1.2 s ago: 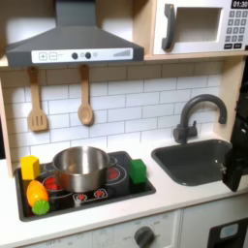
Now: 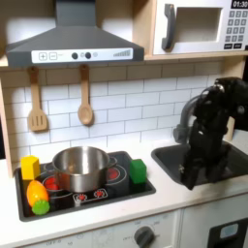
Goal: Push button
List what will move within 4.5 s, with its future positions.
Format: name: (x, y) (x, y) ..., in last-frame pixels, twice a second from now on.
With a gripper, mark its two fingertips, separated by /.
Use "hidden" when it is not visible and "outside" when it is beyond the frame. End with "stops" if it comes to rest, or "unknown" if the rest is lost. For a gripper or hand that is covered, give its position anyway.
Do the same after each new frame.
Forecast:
gripper: (187, 186)/(207, 179) (173, 167)/(192, 161) (159, 153)/(174, 148) (146, 139)/(148, 139) (127, 131)/(127, 131) (118, 117)/(118, 117) (113, 100)/(113, 100) (108, 84)/(108, 84) (97, 71)/(97, 71) (92, 64)/(92, 64)

